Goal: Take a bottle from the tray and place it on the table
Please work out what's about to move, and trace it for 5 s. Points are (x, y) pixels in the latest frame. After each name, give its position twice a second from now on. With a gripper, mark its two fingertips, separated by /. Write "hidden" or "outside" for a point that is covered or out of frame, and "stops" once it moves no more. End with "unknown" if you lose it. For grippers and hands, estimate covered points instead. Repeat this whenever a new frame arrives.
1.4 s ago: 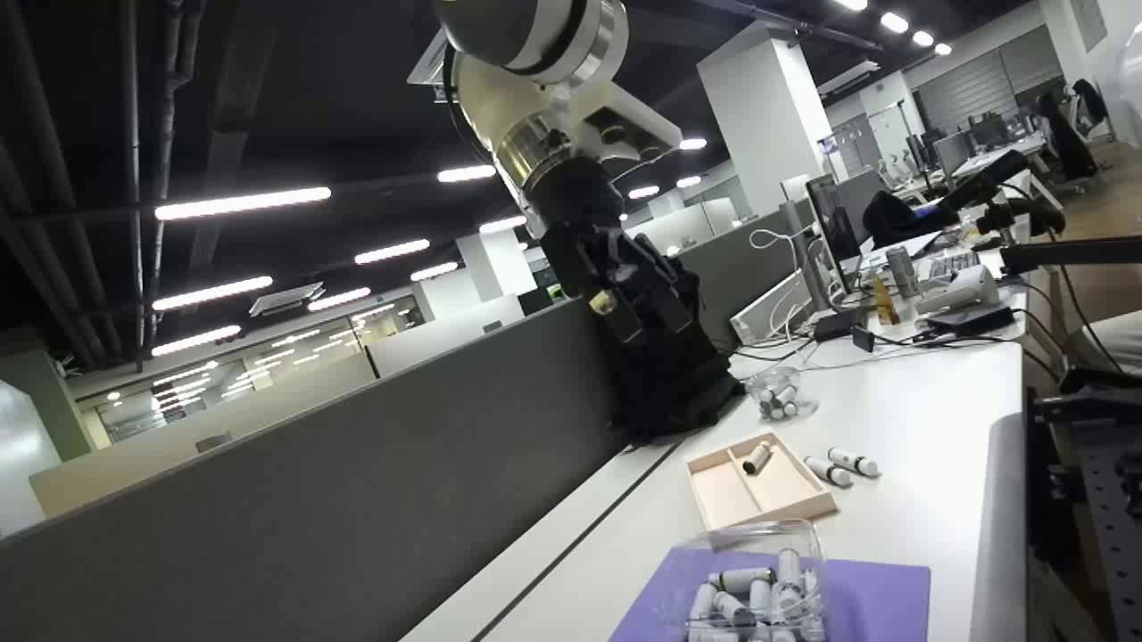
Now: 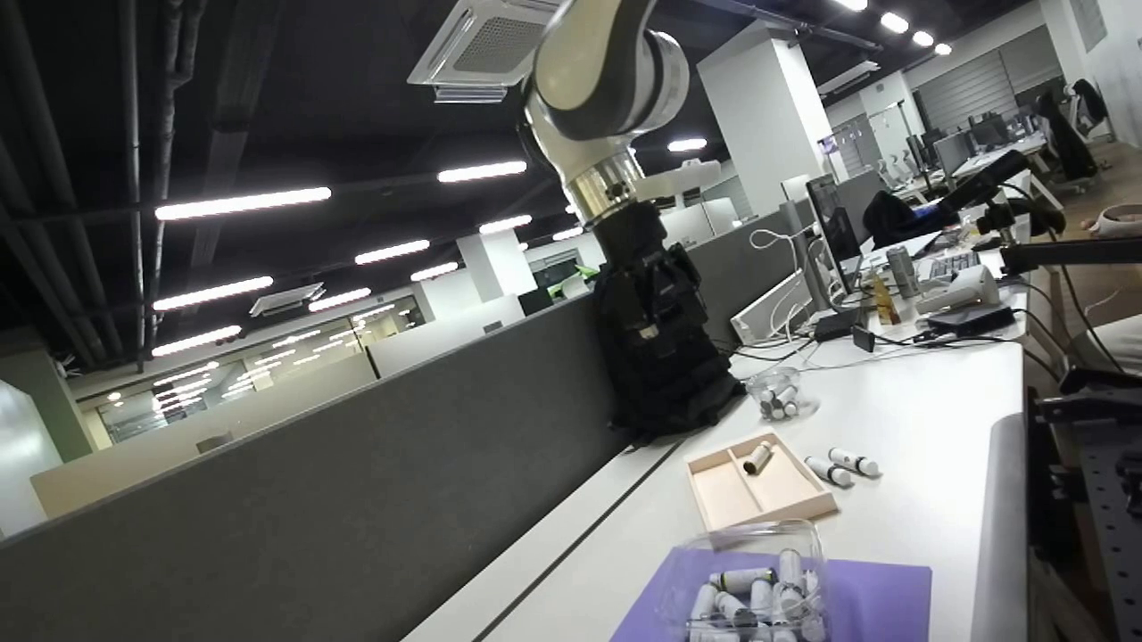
gripper: (697, 326)/(667, 353) (734, 308)/(705, 335) (740, 307)/(715, 333) (764, 300)/(766, 313) (755, 301)/(765, 310) (730, 313)/(748, 325) (719, 370)/(746, 372) (719, 380)/(749, 381) (724, 408)/(756, 421) (744, 434)/(777, 449) (750, 440)/(780, 457)

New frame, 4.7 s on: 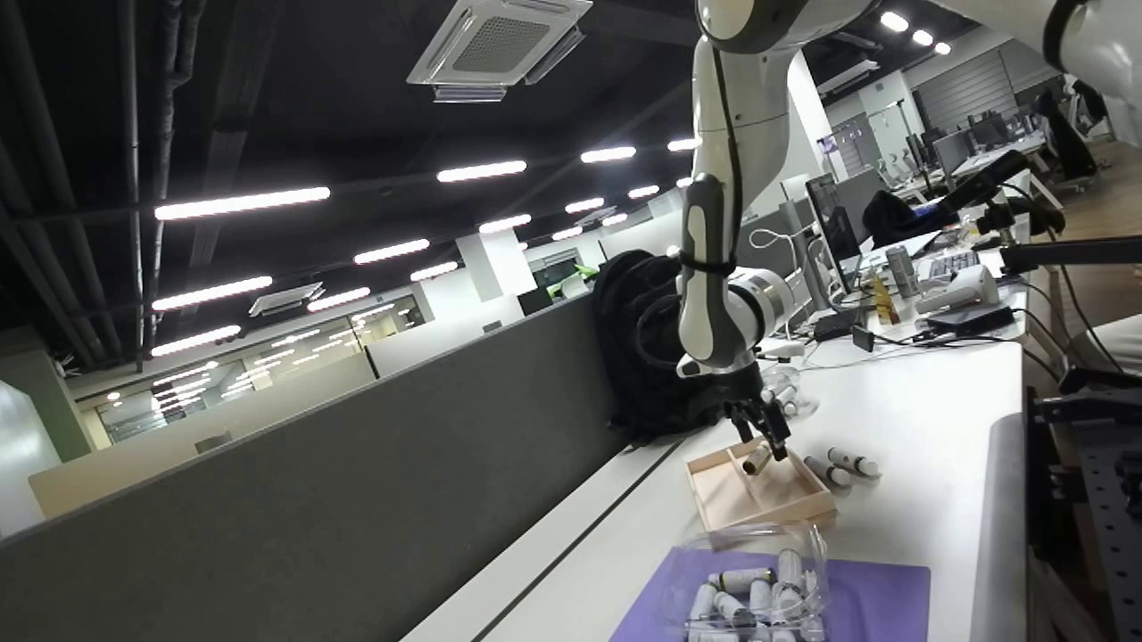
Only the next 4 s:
small white bottle with dark cap: (757, 458) (757, 458) (757, 458) (757, 458) (757, 458) (755, 455) (751, 430) (796, 414) (831, 424)
gripper: (747, 439)/(779, 455) (752, 439)/(781, 456) (756, 431)/(782, 446) (748, 439)/(774, 451) (751, 454)/(772, 463) (752, 453)/(760, 457) (747, 430)/(755, 434) (790, 416)/(798, 420) (825, 423)/(832, 429)

